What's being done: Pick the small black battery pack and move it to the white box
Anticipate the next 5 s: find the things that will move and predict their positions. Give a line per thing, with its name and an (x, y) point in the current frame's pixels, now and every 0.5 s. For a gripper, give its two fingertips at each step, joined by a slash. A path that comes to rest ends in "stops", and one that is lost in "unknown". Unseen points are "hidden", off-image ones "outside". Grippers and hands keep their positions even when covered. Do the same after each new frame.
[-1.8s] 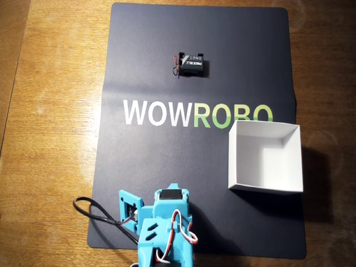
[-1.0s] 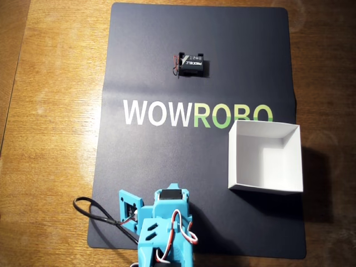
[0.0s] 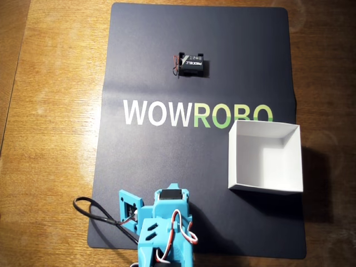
blue robot gripper: (174, 184)/(173, 188) (174, 184)/(173, 188) (174, 184)/(173, 188) (173, 182)/(173, 187) (173, 165)/(173, 170) (173, 129)/(174, 134) (180, 80)/(181, 86) (195, 58)/(195, 64) (199, 56)/(199, 68) (194, 54)/(194, 73) (189, 52)/(189, 78)

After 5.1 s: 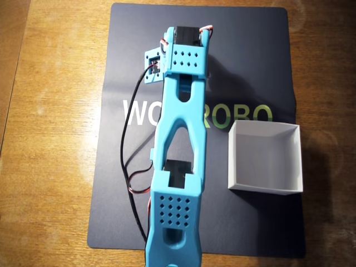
blue robot gripper: (187, 51)/(188, 80) (189, 52)/(190, 80) (190, 52)/(192, 81) (191, 54)/(193, 82) (189, 59)/(195, 87) (189, 63)/(195, 91) (181, 63)/(187, 89) (179, 62)/(184, 89) (179, 64)/(185, 90) (181, 65)/(188, 91) (182, 68)/(189, 93)

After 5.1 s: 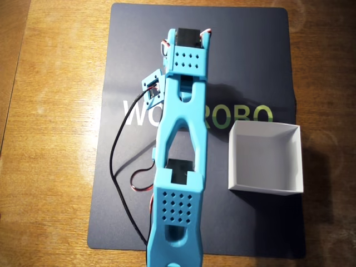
blue robot gripper: (182, 68)/(189, 93) (190, 71)/(195, 93) (190, 72)/(195, 93) (191, 73)/(196, 94) (193, 74)/(198, 95) (195, 74)/(201, 95) (199, 75)/(204, 96) (201, 78)/(207, 98) (203, 82)/(208, 102) (202, 91)/(208, 111) (203, 93)/(209, 113)

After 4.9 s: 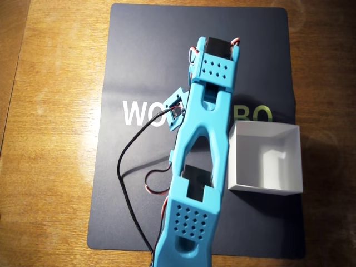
blue robot gripper: (203, 93)/(209, 113) (205, 94)/(212, 114) (212, 85)/(218, 107) (247, 93)/(248, 119) (282, 123)/(276, 149) (278, 140)/(271, 164) (267, 152)/(262, 173) (267, 151)/(261, 174) (267, 150)/(260, 175) (263, 145)/(258, 172) (257, 137)/(254, 164)

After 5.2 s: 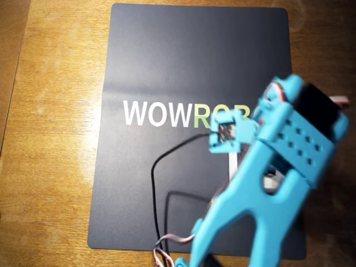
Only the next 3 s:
blue robot gripper: (255, 134)/(253, 162) (190, 124)/(191, 142) (183, 145)/(182, 154) (185, 143)/(184, 150) (184, 152)/(183, 158) (184, 161)/(183, 166) (184, 166)/(182, 171)

